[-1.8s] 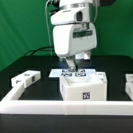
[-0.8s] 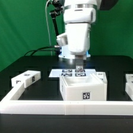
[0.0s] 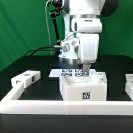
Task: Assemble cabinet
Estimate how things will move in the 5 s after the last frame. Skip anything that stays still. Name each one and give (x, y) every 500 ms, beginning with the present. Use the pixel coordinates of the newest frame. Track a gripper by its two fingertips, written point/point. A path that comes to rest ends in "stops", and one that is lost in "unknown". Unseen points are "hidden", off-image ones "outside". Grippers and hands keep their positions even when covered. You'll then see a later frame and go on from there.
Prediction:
white cabinet body: (83, 89) (83, 89) (83, 89) (83, 89) (83, 89) (82, 88) (80, 88) (82, 88) (95, 89) (109, 91) (113, 93)
gripper: (85, 76)/(81, 70) (86, 76)/(80, 70) (82, 76)/(78, 69) (85, 80)/(79, 72) (85, 86)/(80, 77) (83, 84)/(81, 80) (82, 82)/(82, 81) (84, 82)/(84, 82) (100, 83)/(99, 83) (114, 85)/(114, 85) (117, 87)/(117, 87)

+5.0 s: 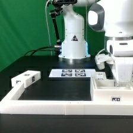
gripper: (117, 87)/(117, 87) (117, 87)/(117, 87) (115, 90)/(111, 83) (114, 77)/(110, 71) (122, 67)/(120, 62) (122, 67)/(121, 63) (131, 73)/(130, 67) outside/(132, 73) outside/(132, 75) outside outside

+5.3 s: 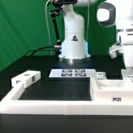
white cabinet door with handle: (130, 76) (113, 70) (113, 71) (115, 72) (115, 72) (115, 74) (116, 74) (117, 75) (118, 78) (120, 82) (121, 85)
gripper: (129, 73)/(129, 73) (112, 68)/(112, 68) (112, 69)/(111, 68) (113, 70)/(113, 69) (113, 70)/(113, 69) (114, 71)/(114, 71) (114, 71)/(114, 71) (116, 73)/(116, 72) (117, 76)/(116, 75) (118, 80)/(118, 79) (119, 83)/(119, 82)

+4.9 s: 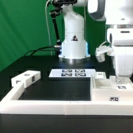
gripper: (119, 83)/(119, 82) (118, 83)/(118, 82) (119, 84)/(115, 76) (111, 69)/(109, 63) (98, 65)/(97, 60) (98, 66)/(98, 61) (98, 71)/(98, 65) (100, 76)/(101, 69) (100, 77)/(100, 72) (100, 76)/(100, 75) (100, 76)/(100, 75)

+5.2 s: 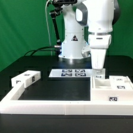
white cabinet door with handle: (98, 76) (97, 67) (98, 68) (100, 68) (101, 69) (100, 71) (101, 73) (101, 73) (101, 74) (100, 73) (99, 74)
gripper: (99, 74)/(99, 73) (98, 65)/(98, 64) (99, 65)/(99, 64) (100, 65)/(100, 65) (101, 66)/(101, 66) (100, 69)/(100, 68) (101, 71)/(101, 70) (101, 71)/(101, 70) (102, 71)/(102, 70) (100, 71)/(100, 70) (99, 71)/(99, 70)

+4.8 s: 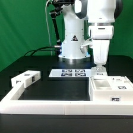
white cabinet door with handle: (99, 74) (99, 74) (98, 74) (97, 74) (97, 74) (99, 74) (101, 77) (103, 80) (105, 83) (105, 84) (105, 84)
gripper: (99, 71)/(99, 70) (98, 71)/(97, 71) (97, 71)/(97, 70) (96, 71)/(96, 70) (96, 71)/(96, 70) (98, 72)/(97, 72) (100, 75)/(99, 74) (102, 78)/(102, 77) (104, 81)/(103, 80) (104, 83)/(104, 82) (104, 83)/(104, 82)

